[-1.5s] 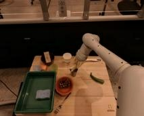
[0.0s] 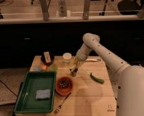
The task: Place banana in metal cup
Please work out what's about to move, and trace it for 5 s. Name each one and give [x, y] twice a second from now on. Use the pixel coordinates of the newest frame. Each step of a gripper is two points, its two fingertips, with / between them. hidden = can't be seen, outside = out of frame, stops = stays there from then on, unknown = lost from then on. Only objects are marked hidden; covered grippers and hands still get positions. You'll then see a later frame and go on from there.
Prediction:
yellow banana: [75, 65] [75, 65] [75, 65] [76, 65] [76, 65] [76, 65] [76, 65] [77, 72] [79, 80] [80, 81] [80, 82]
robot's right gripper: [77, 70]/[73, 66] [77, 70]/[73, 66] [77, 70]/[73, 66] [77, 70]/[74, 66] [77, 70]/[74, 66] [77, 70]/[74, 66] [81, 72]/[71, 63] [81, 72]/[71, 62] stops

